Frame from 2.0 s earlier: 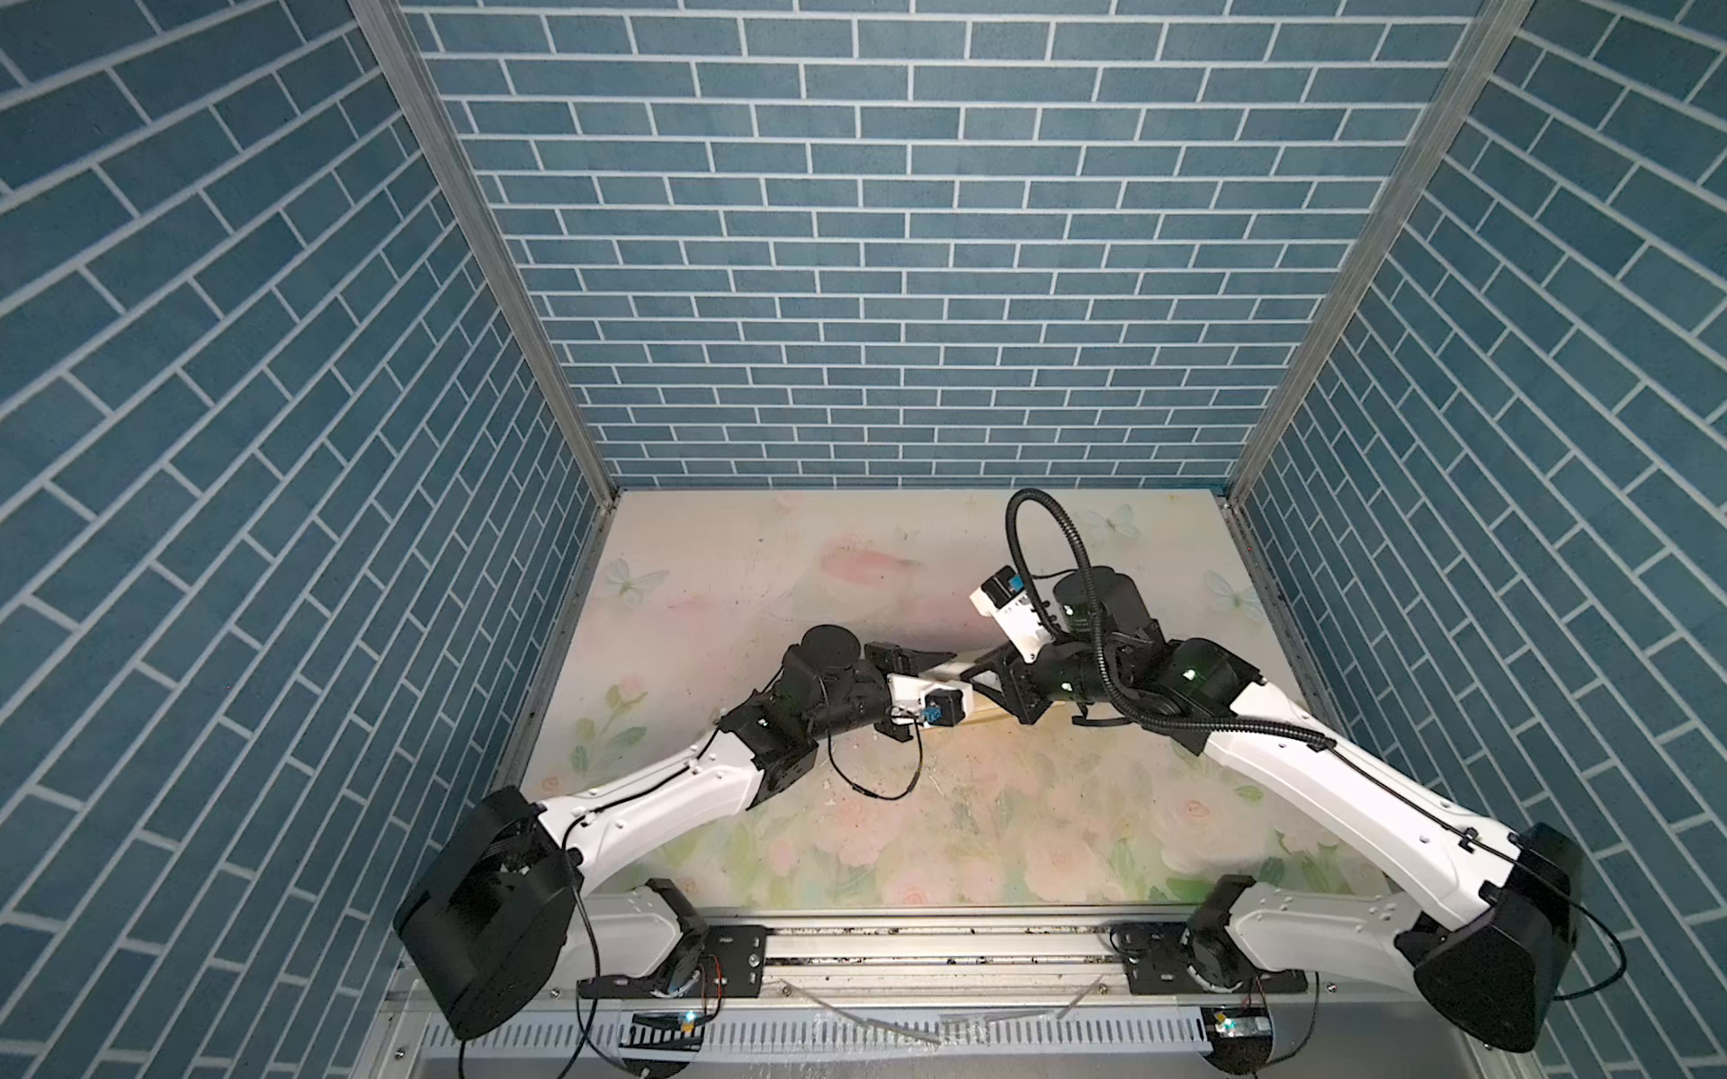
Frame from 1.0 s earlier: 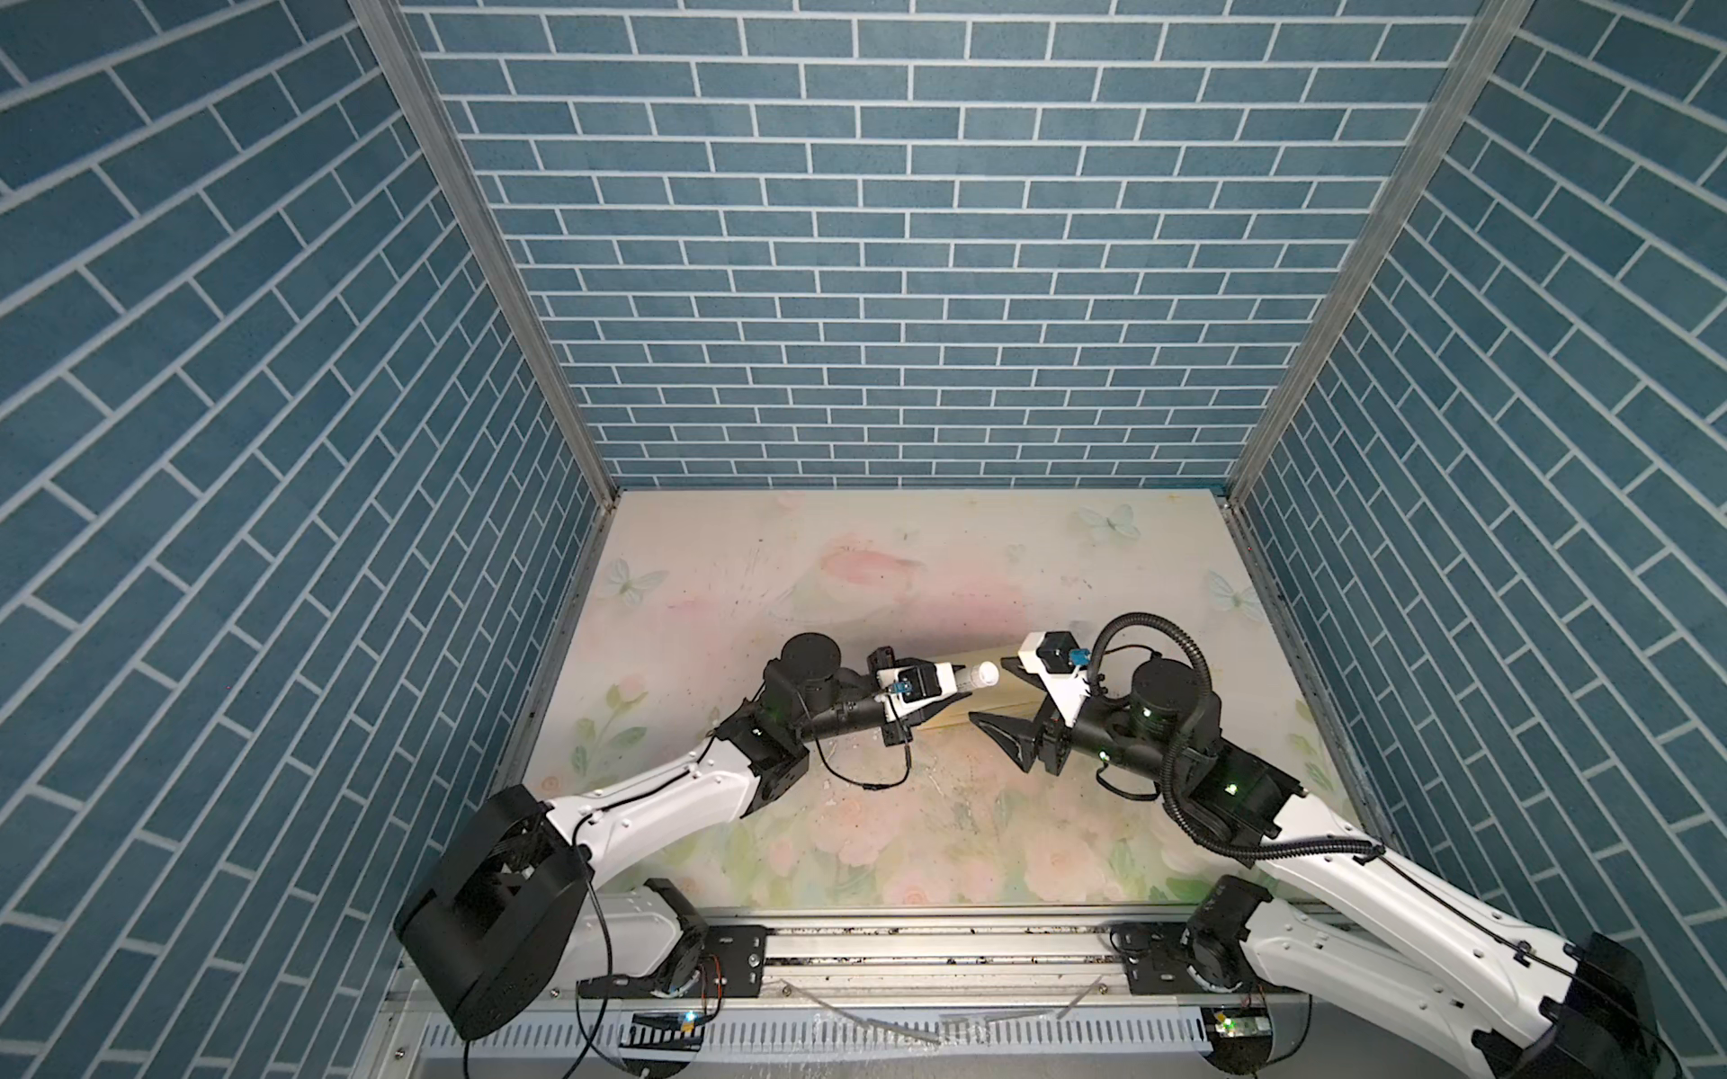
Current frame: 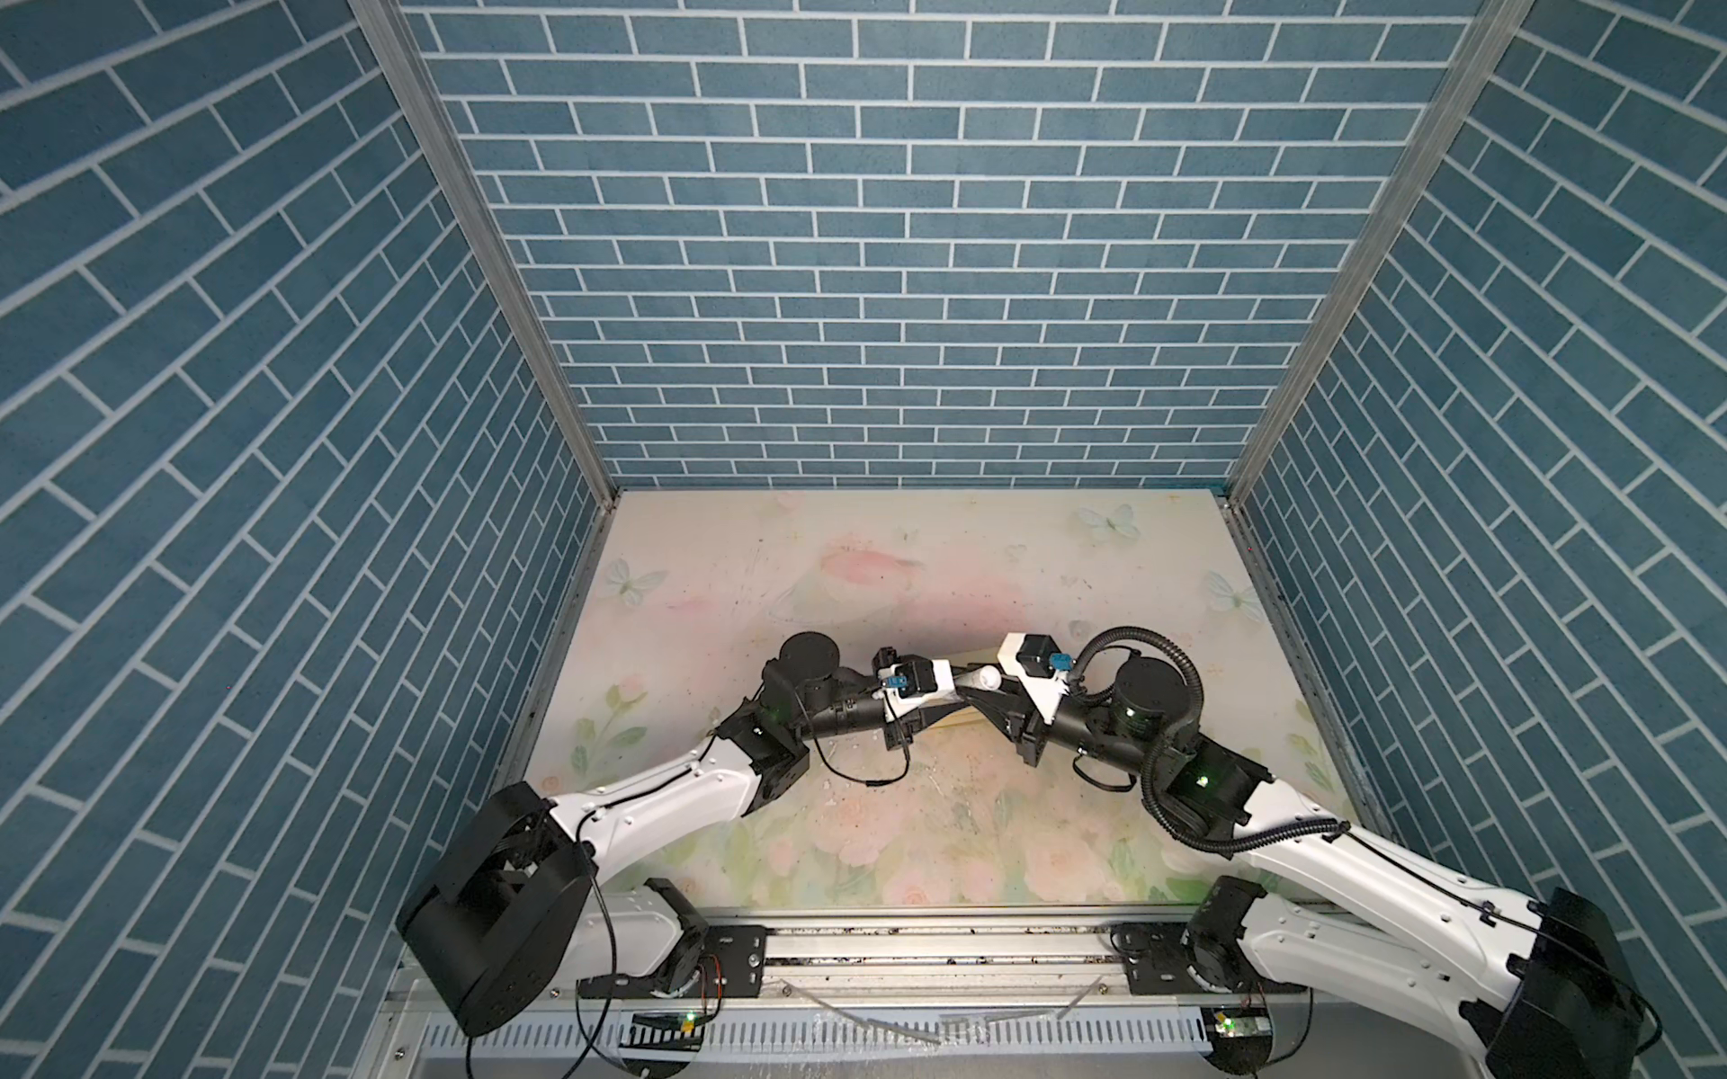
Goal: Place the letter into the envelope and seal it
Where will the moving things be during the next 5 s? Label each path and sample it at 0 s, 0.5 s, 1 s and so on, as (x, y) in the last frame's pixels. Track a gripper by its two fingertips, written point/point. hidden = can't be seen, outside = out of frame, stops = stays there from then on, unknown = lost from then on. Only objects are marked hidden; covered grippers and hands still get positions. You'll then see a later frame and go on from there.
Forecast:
white glue stick: (980, 680) (1039, 642) (1034, 647) (1030, 651) (1025, 655) (1016, 655) (998, 645) (988, 651) (978, 655) (967, 660) (961, 663)
robot's left gripper: (968, 671)/(974, 701) (928, 639)/(956, 682) (930, 678)/(953, 706) (937, 695)/(955, 712) (945, 711)/(962, 728) (956, 726)/(970, 739) (954, 725)/(966, 734) (946, 704)/(950, 706) (944, 697)/(945, 697) stops
robot's right gripper: (958, 688)/(967, 671) (1012, 642)/(1028, 635) (1014, 653)/(1029, 648) (1009, 650)/(1024, 646) (1004, 653)/(1019, 649) (998, 658)/(1013, 655) (978, 646)/(992, 643) (970, 652)/(984, 648) (954, 653)/(968, 648) (946, 663)/(960, 657) (945, 665)/(958, 658)

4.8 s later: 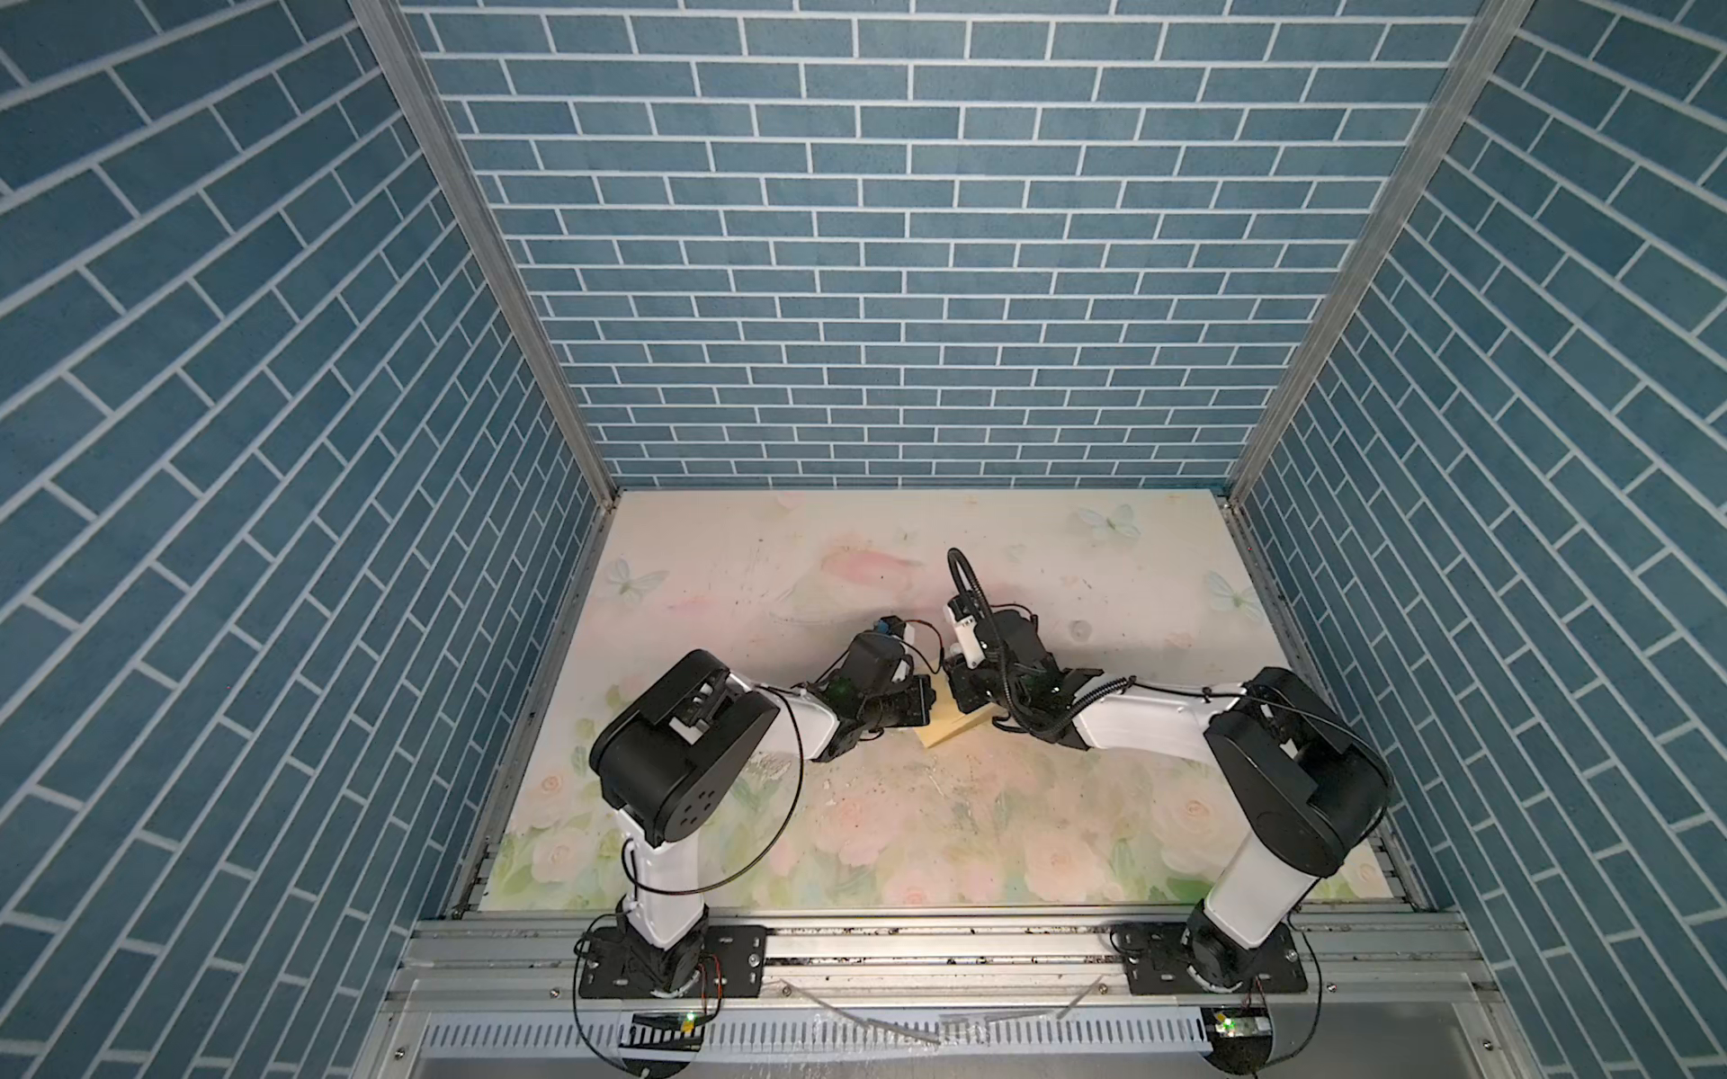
white glue stick: (961, 664) (963, 662) (965, 660) (966, 658) (975, 654) (987, 648) (1009, 639) (1031, 620) (999, 637) (978, 666) (983, 662)
robot's right gripper: (944, 665)/(957, 658) (946, 664)/(960, 657) (953, 659)/(966, 652) (958, 655)/(972, 649) (964, 651)/(978, 645) (979, 644)/(993, 638) (1000, 636)/(1015, 632) (1013, 613)/(1028, 609) (970, 648)/(984, 642) stops

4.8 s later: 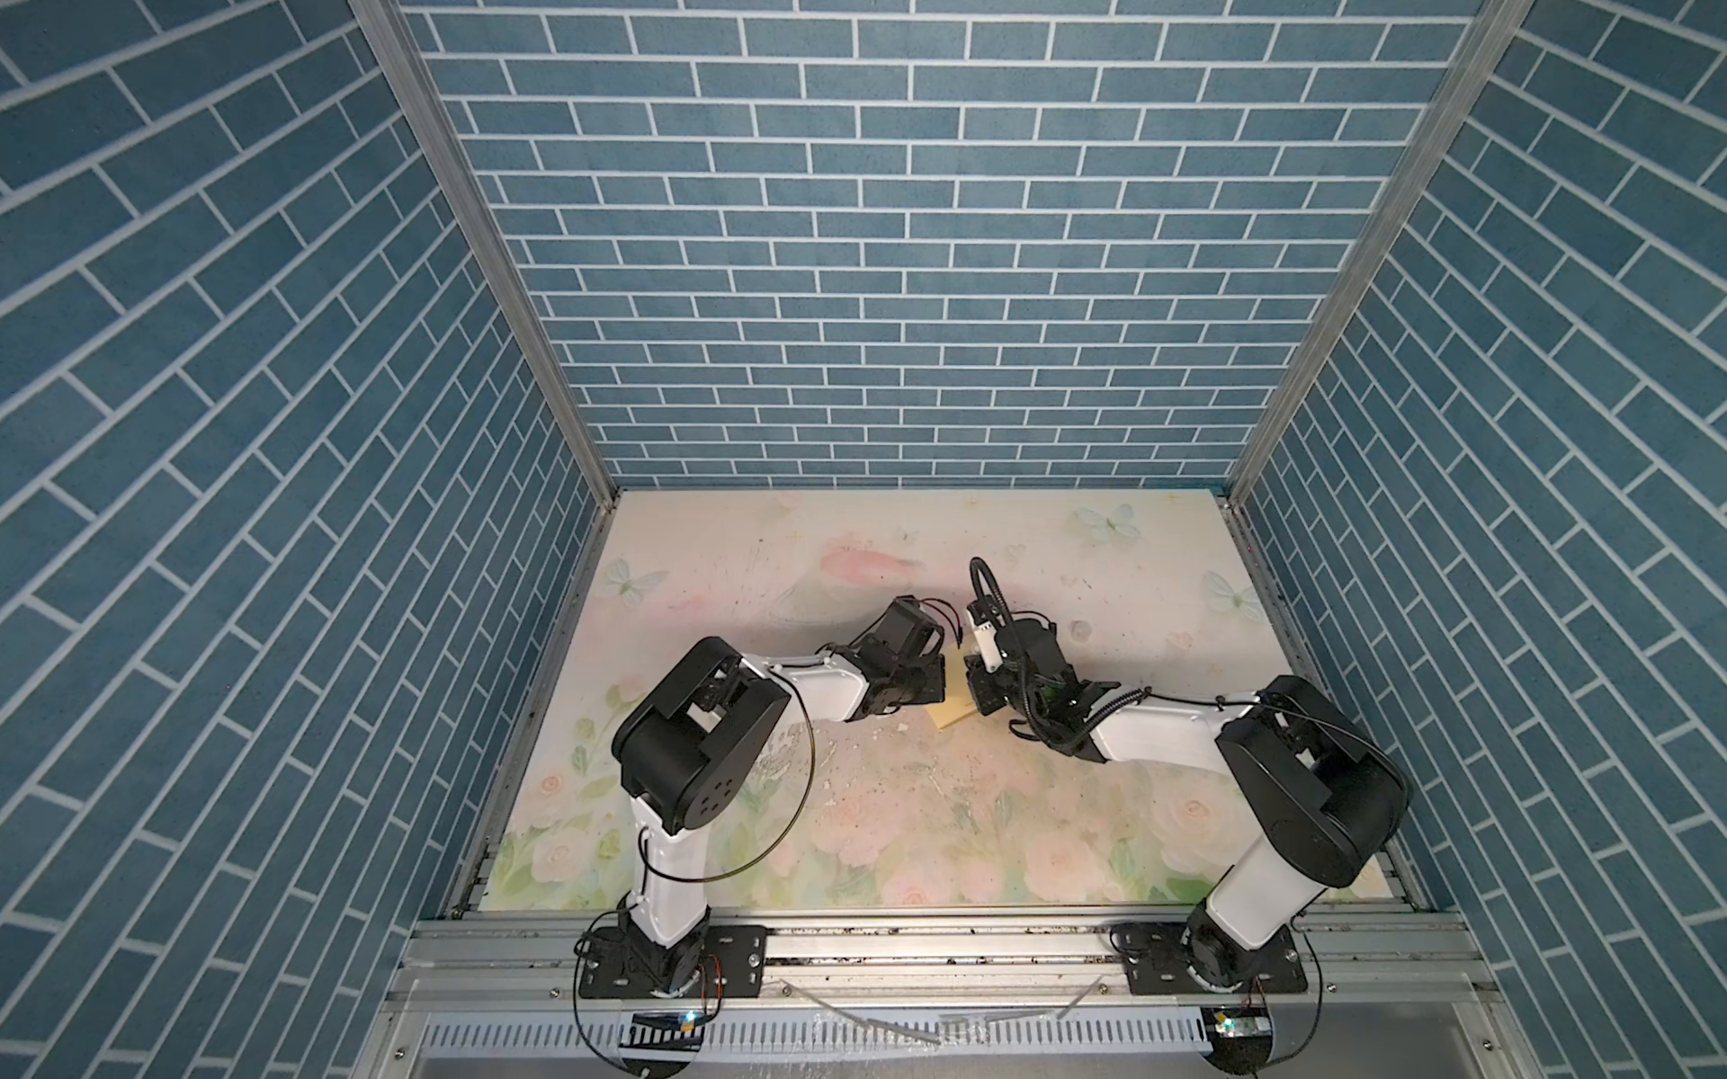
white glue stick: (977, 666) (993, 655) (1009, 643) (1025, 631) (1024, 606) (991, 640) (971, 658) (985, 645) (1009, 623) (1013, 622) (988, 631)
robot's right gripper: (966, 661)/(979, 654) (971, 654)/(985, 647) (991, 638)/(1004, 633) (1013, 625)/(1027, 621) (998, 606)/(1012, 601) (958, 648)/(970, 641) (958, 648)/(970, 640) (971, 637)/(984, 630) (998, 617)/(1011, 612) (1012, 604)/(1025, 601) (968, 631)/(980, 624)

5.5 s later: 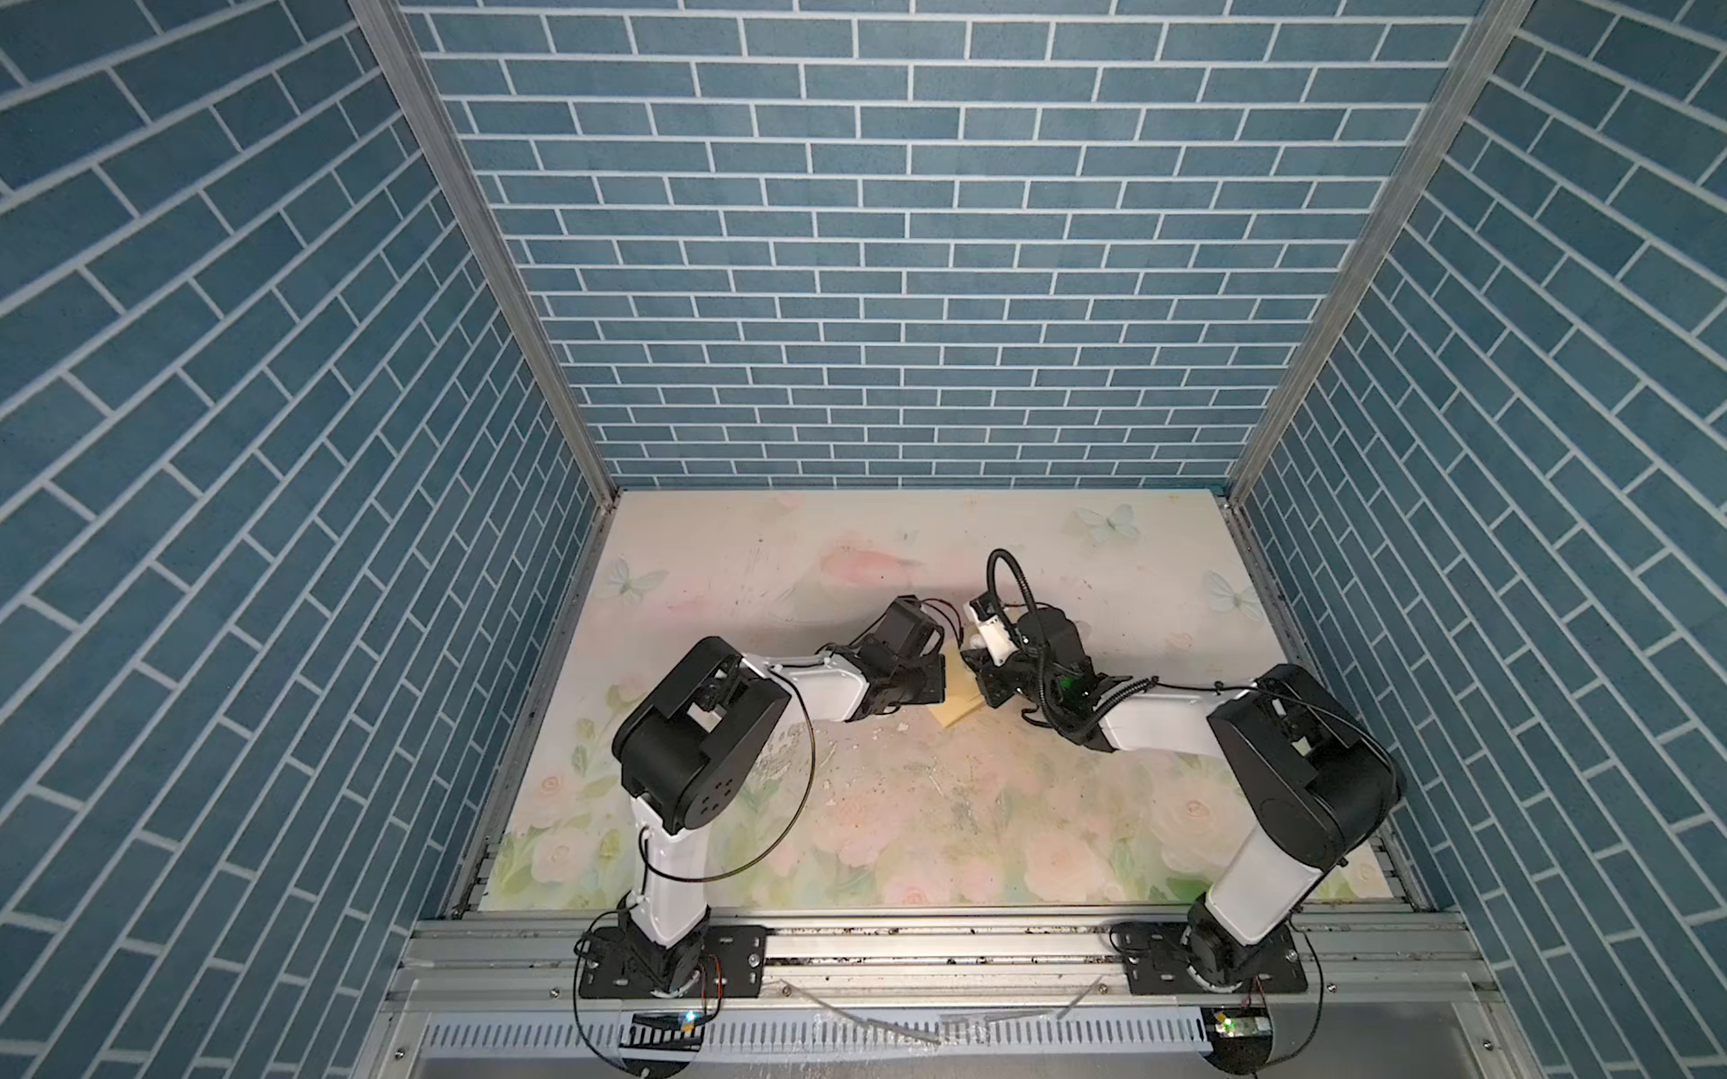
white glue stick: (977, 655) (977, 658) (985, 629) (1001, 607) (1029, 592) (1036, 574) (1022, 573) (994, 585) (966, 596) (963, 598) (950, 604)
robot's left gripper: (931, 681)/(932, 681) (931, 681)/(932, 681) (931, 681)/(932, 681) (931, 681)/(932, 681) (931, 681)/(932, 681) (924, 674)/(939, 673) (932, 620)/(969, 589) (956, 605)/(958, 551) (962, 596)/(954, 554) (962, 588)/(958, 569) (959, 585)/(956, 569)
robot's right gripper: (962, 656)/(973, 647) (961, 648)/(974, 639) (972, 627)/(984, 620) (988, 607)/(1000, 602) (1016, 575)/(1029, 574) (1028, 568)/(1039, 566) (1011, 564)/(1024, 557) (969, 588)/(983, 575) (946, 594)/(960, 580) (939, 598)/(953, 584) (934, 604)/(958, 578)

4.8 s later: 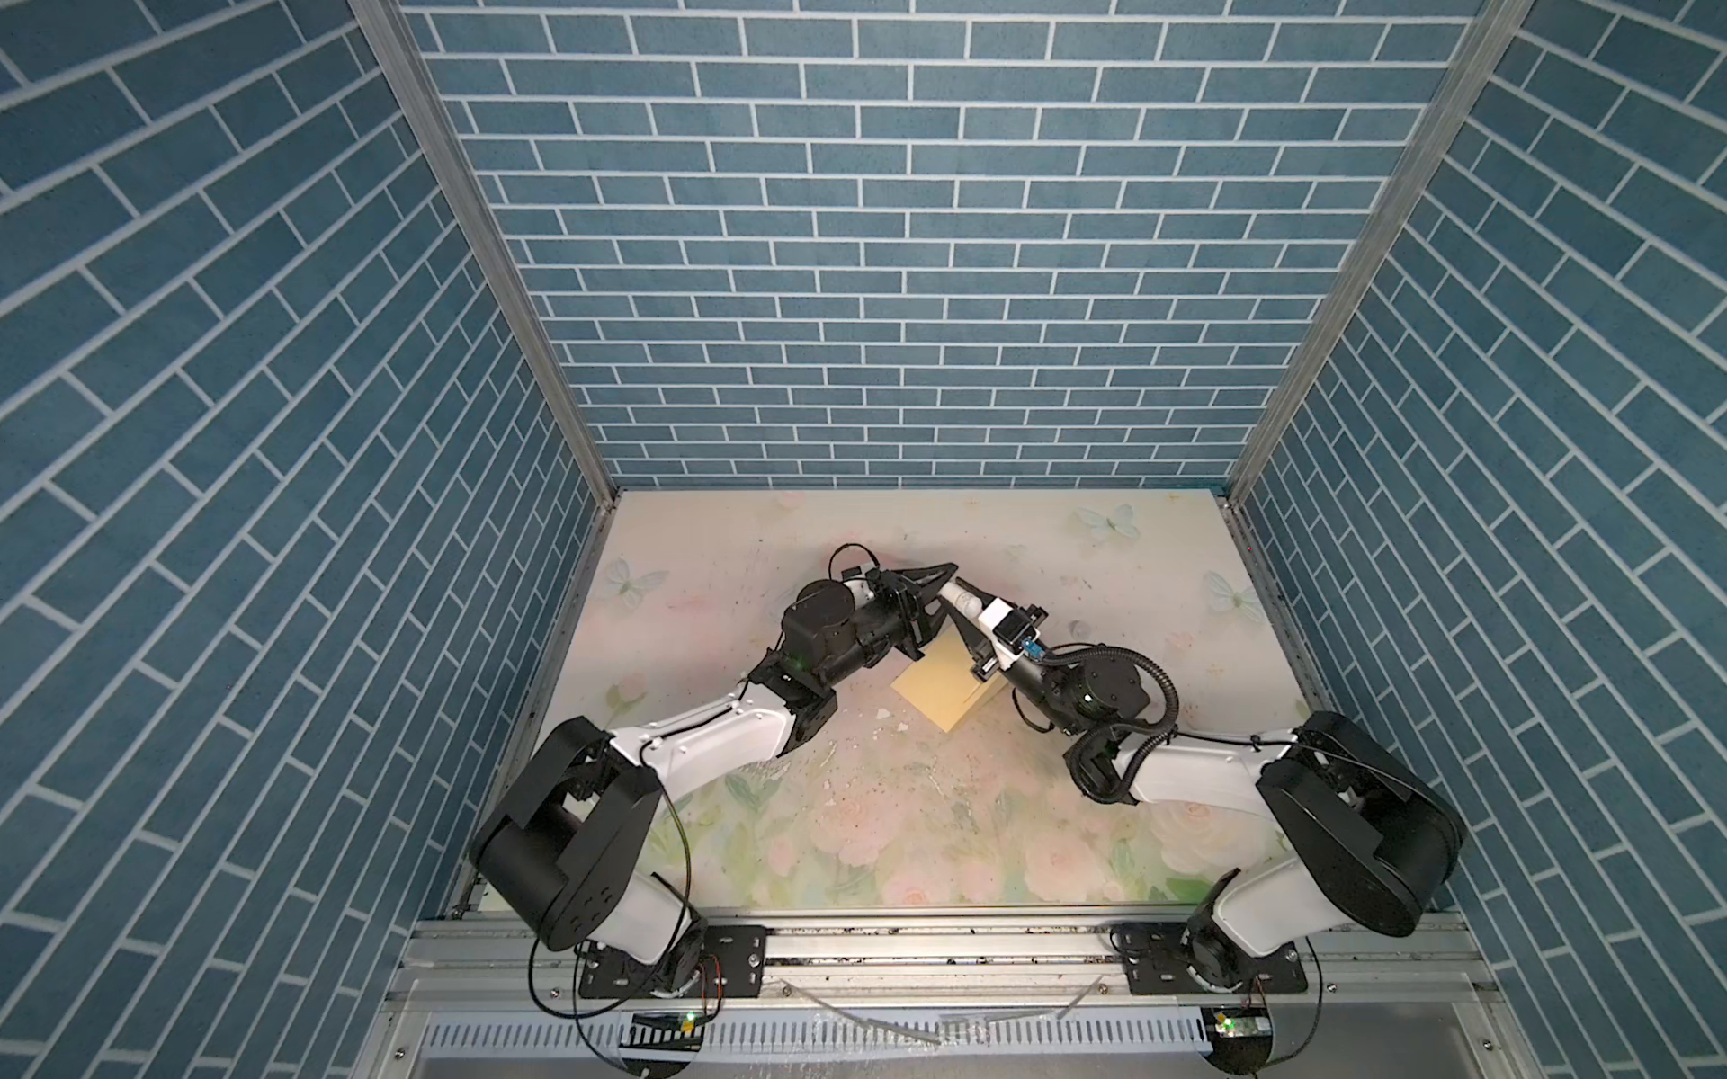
white glue stick: (961, 599) (934, 612) (893, 615) (869, 622) (888, 638) (902, 647) (909, 650) (908, 650) (906, 650) (899, 652) (886, 658)
robot's left gripper: (959, 583)/(956, 567) (931, 595)/(934, 581) (874, 602)/(889, 601) (874, 623)/(889, 629) (881, 608)/(894, 606) (903, 631)/(910, 618) (907, 631)/(912, 617) (904, 631)/(910, 618) (903, 631)/(909, 617) (898, 632)/(904, 620) (872, 623)/(883, 614)
robot's right gripper: (939, 597)/(954, 583) (936, 629)/(978, 586) (983, 639)/(1034, 618) (997, 650)/(1052, 648) (982, 638)/(1031, 641) (997, 633)/(1051, 633) (996, 633)/(1043, 645) (1009, 666)/(1046, 683) (1006, 675)/(1020, 682) (1011, 656)/(1012, 656) (1004, 663)/(1006, 663)

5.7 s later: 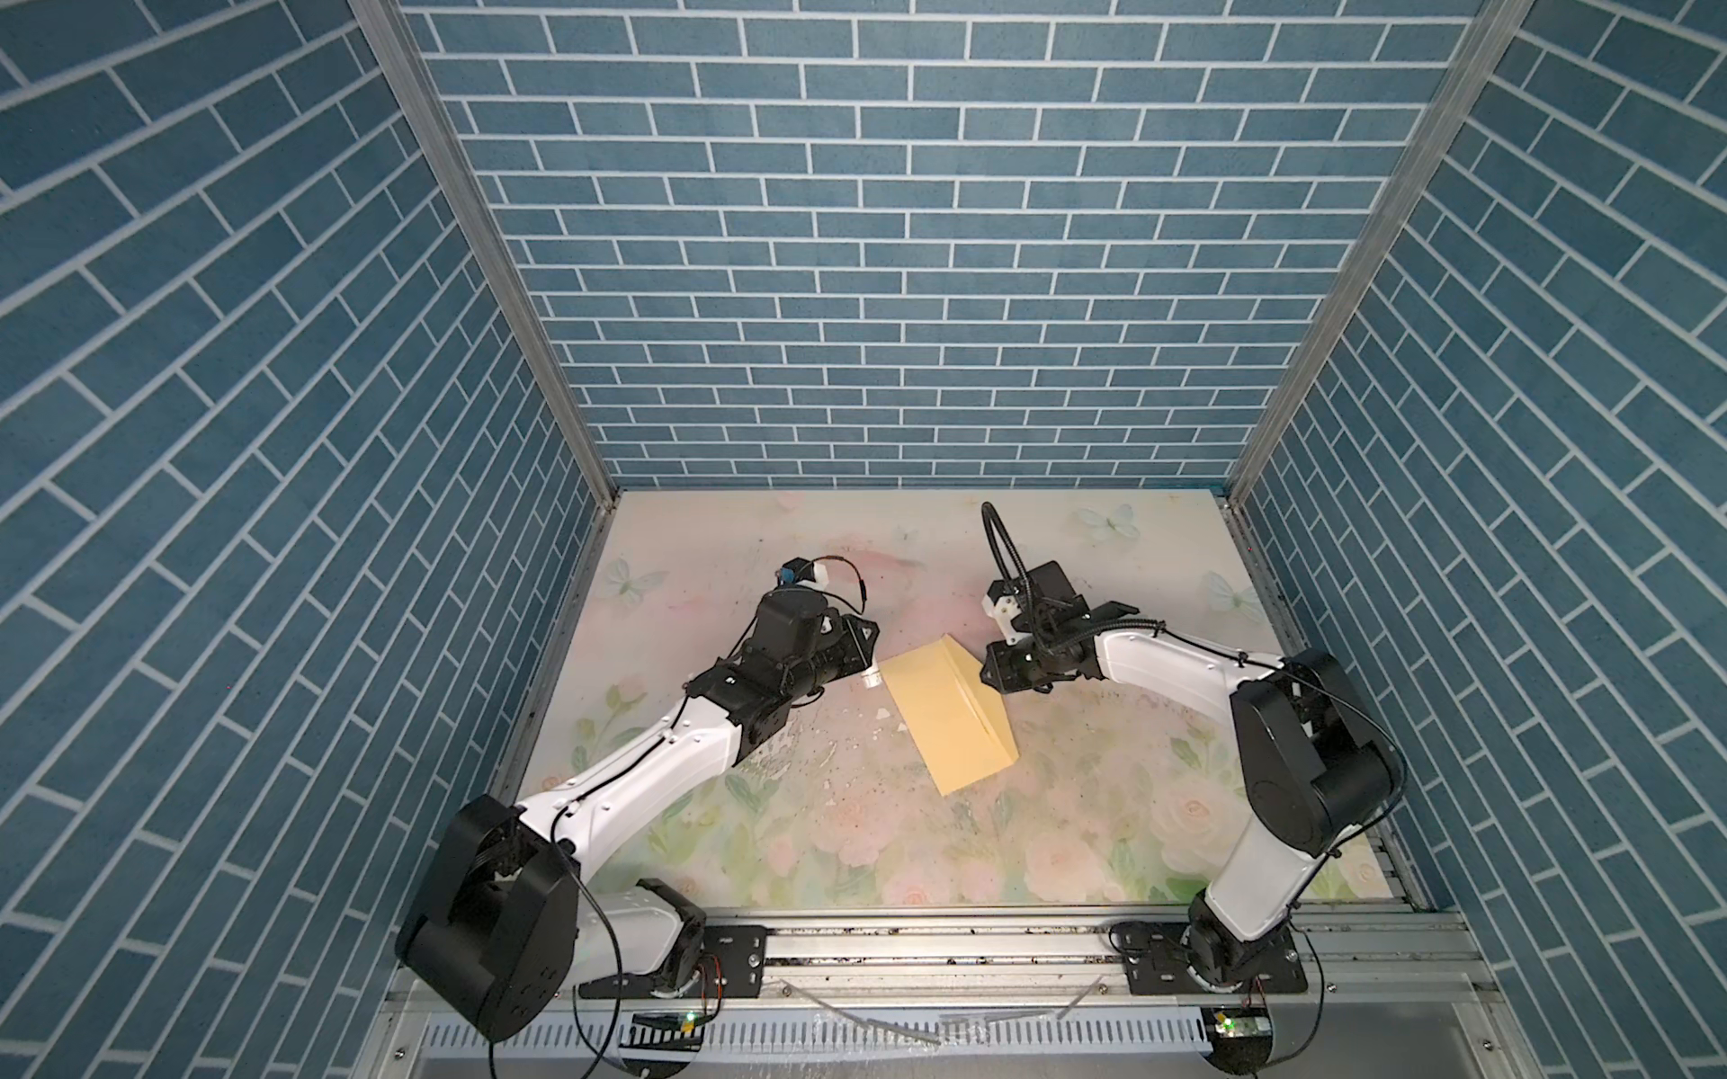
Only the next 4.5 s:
white glue stick: (869, 666) (880, 677) (892, 687) (904, 707) stops
robot's left gripper: (862, 631)/(876, 627) (880, 640)/(894, 636) (895, 651)/(909, 648) (903, 674)/(917, 671) stops
robot's right gripper: (980, 679)/(994, 676) (989, 642)/(1031, 632) (1014, 645)/(1043, 644) (1013, 672)/(1020, 673) (991, 671)/(993, 671) (968, 680)/(968, 680) (954, 695)/(955, 695) (946, 702)/(947, 702) (943, 701)/(944, 701) (955, 712)/(955, 712)

